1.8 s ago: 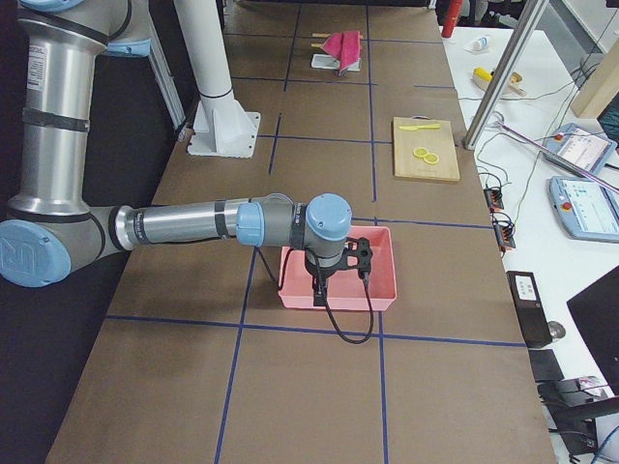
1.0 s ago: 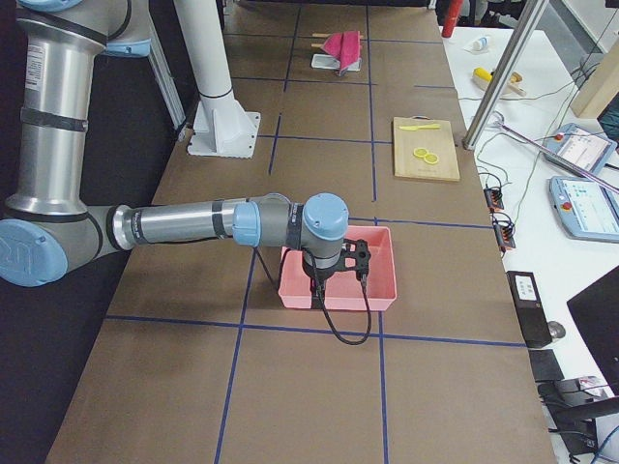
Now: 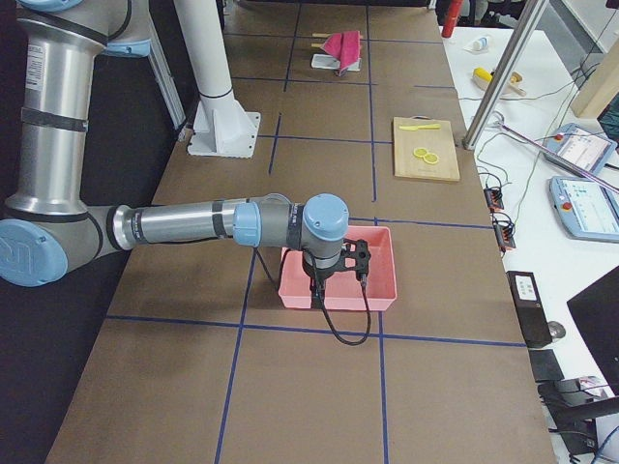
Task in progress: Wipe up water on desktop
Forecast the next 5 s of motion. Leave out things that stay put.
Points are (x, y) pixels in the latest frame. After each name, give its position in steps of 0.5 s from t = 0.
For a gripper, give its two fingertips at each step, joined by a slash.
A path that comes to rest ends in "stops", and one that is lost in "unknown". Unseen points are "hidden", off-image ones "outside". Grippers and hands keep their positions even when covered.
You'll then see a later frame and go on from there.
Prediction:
robot's left gripper: outside (345, 8)/(345, 15) (347, 24)/(347, 33) (348, 28)/(348, 36) (348, 32)/(348, 34) (349, 33)/(349, 33) (352, 29)/(352, 33) (351, 27)/(352, 36) (351, 29)/(351, 37) stops
robot's right gripper: (317, 268)/(316, 301) (318, 262)/(317, 295) (319, 258)/(319, 291) stops

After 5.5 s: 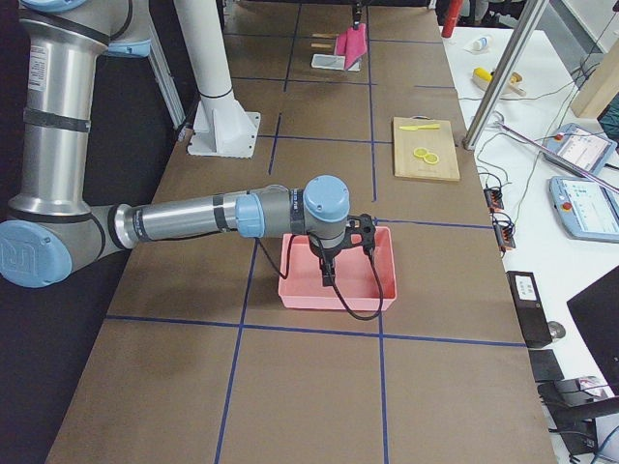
pink cloth: (352, 44) (351, 65) (349, 85) (348, 104) (346, 110) (342, 111) (336, 106) (331, 103) (330, 104) stops
robot's left gripper: (355, 30)/(355, 30) (355, 46)/(355, 46) (348, 72)/(348, 72) (355, 87)/(355, 88) (354, 94)/(354, 94) (346, 97)/(347, 98) (343, 96)/(344, 96) (337, 87)/(337, 88) stops
robot's right gripper: (324, 247)/(327, 280) (330, 219)/(337, 248) (339, 170)/(347, 196) (330, 126)/(341, 148) (319, 106)/(330, 125) (321, 99)/(333, 115) (323, 100)/(334, 114) (323, 99)/(335, 113) (322, 99)/(333, 113) (322, 102)/(330, 111) (325, 110)/(325, 111)

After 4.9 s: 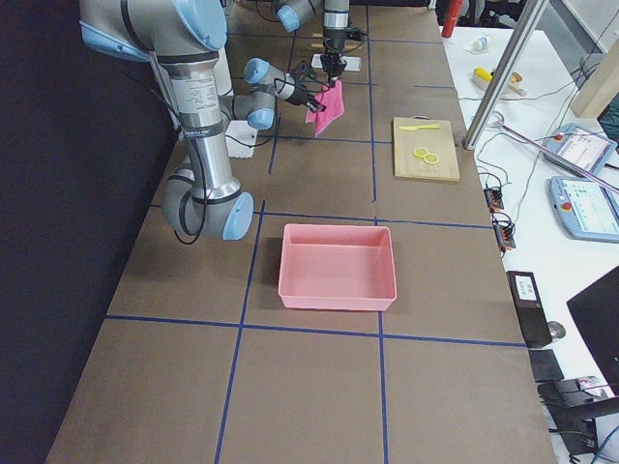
pink cloth: (327, 107) (328, 110) (329, 131) (330, 155) (328, 162) (324, 158) (319, 154) (322, 164) (321, 181) stops
robot's left gripper: (332, 88)/(333, 89) (329, 83)/(338, 87) (338, 65)/(350, 70) (346, 50)/(357, 55) (352, 40)/(362, 45) (352, 37)/(362, 43) (353, 24)/(360, 31) (354, 17)/(360, 25) (352, 14)/(357, 22) (352, 3)/(355, 13) outside/(353, 5)
robot's right gripper: (325, 109)/(325, 110) (325, 113)/(326, 113) (329, 128)/(329, 128) (333, 152)/(333, 153) (316, 172)/(316, 172) (306, 165)/(307, 165) (312, 144)/(312, 145) (318, 158)/(318, 159) (316, 175)/(316, 176) (307, 154)/(307, 155) (308, 142)/(308, 142)

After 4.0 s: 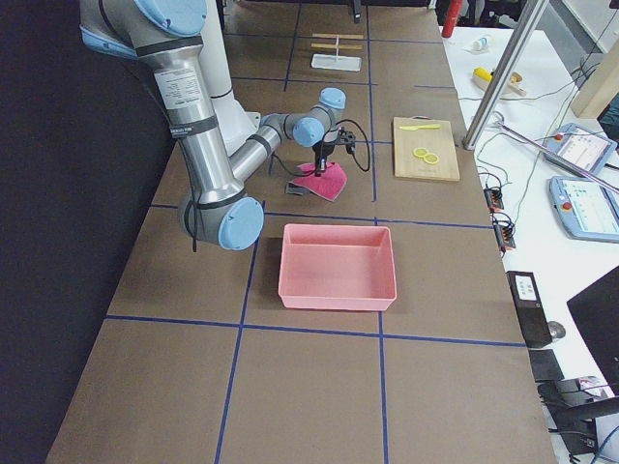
pink cloth: (321, 181) (320, 179) (319, 177) (318, 175) (316, 164) (314, 152) (313, 145) (315, 151) (321, 167) (325, 198) (330, 229)
robot's left gripper: (352, 15)/(357, 23) (352, 4)/(355, 13) outside/(353, 6) outside stops
robot's right gripper: (317, 175)/(317, 176) (307, 157)/(307, 158) (307, 140)/(307, 141) (314, 167)/(314, 167) (314, 180)/(314, 181) (311, 149)/(311, 150) (310, 143)/(310, 144) (313, 162)/(313, 163) (323, 152)/(323, 153) (332, 183)/(332, 184) (329, 234)/(329, 235)

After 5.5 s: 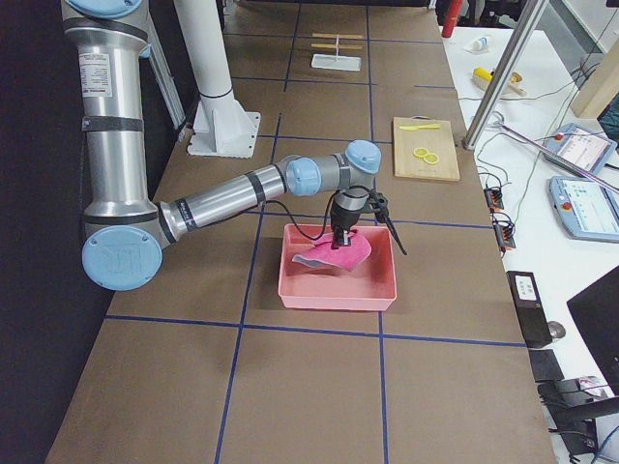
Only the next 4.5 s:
pink cloth: (335, 252) (335, 264) stops
robot's right gripper: (334, 246)/(335, 248) (333, 239)/(337, 254) (344, 230)/(349, 257) (336, 245)/(338, 276) (327, 256)/(329, 289) (325, 262)/(328, 295) (319, 261)/(324, 294) (318, 261)/(322, 294) (318, 264)/(321, 297) (317, 266)/(321, 299)

